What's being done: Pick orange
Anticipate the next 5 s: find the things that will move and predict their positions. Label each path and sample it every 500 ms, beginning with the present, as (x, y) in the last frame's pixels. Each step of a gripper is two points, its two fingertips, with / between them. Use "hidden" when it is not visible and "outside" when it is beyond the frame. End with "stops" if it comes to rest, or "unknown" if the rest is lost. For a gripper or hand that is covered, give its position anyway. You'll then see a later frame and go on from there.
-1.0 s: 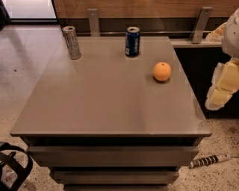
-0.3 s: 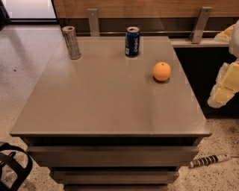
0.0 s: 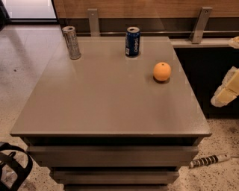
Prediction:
robot gripper: (215, 103)/(230, 43) (212, 94)/(238, 41) (207, 83)/(238, 38) (200, 80)/(229, 39) (192, 79)/(219, 42) (185, 76)/(211, 43) (178, 77)/(202, 45) (172, 80)/(194, 51) (167, 82)/(186, 54) (161, 81)/(178, 56) (156, 81)/(171, 57)

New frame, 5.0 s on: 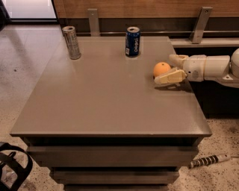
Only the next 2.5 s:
orange: (162, 72) (162, 71) (162, 69) (161, 67) (160, 64) (159, 63)
robot gripper: (156, 81)/(171, 57) (154, 76)/(165, 59) (154, 73)/(163, 61) (153, 72)/(162, 59) (152, 70)/(161, 57) (152, 69)/(161, 56)

